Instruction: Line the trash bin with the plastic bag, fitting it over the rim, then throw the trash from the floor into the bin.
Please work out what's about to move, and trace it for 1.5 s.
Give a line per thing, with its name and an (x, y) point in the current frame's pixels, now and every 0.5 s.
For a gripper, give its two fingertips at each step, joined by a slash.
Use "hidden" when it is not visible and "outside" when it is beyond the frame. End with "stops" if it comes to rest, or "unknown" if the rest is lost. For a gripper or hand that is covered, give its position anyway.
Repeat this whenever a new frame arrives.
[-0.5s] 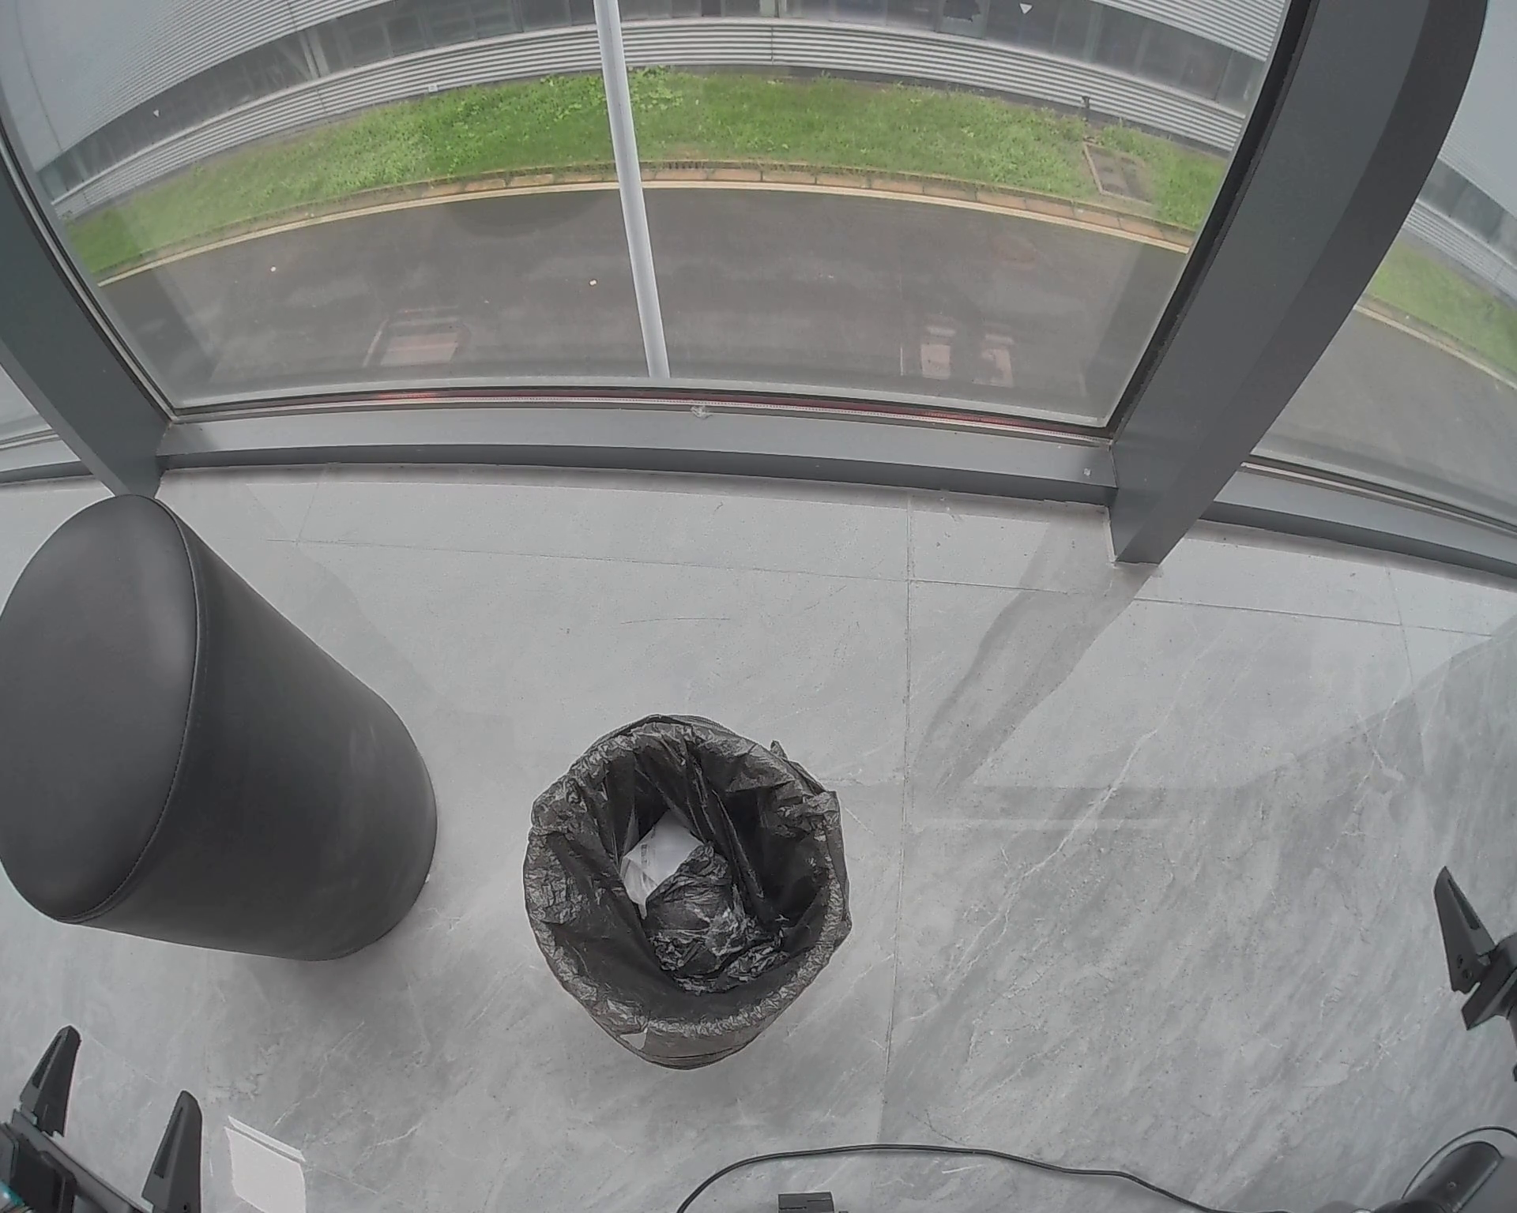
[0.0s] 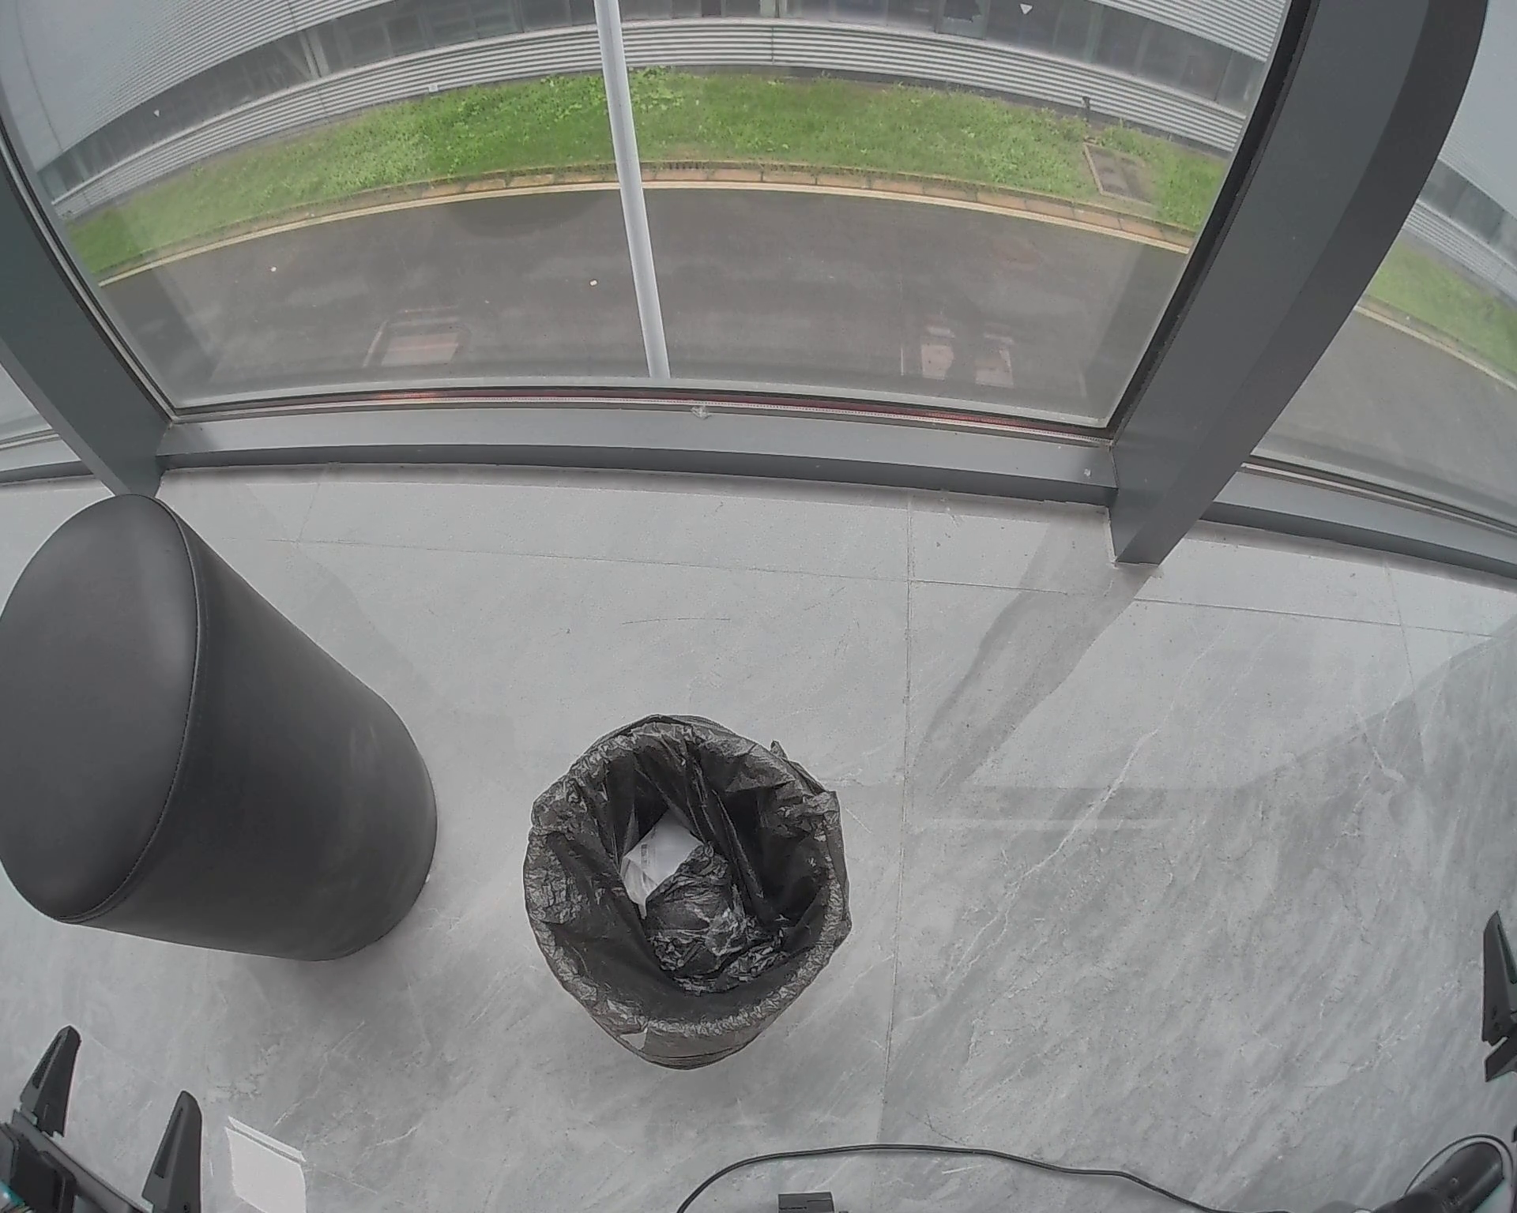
robot's right gripper: (1501, 916)/outside (1498, 952)/outside (1434, 1017)/outside (1432, 1016)/(1515, 956)

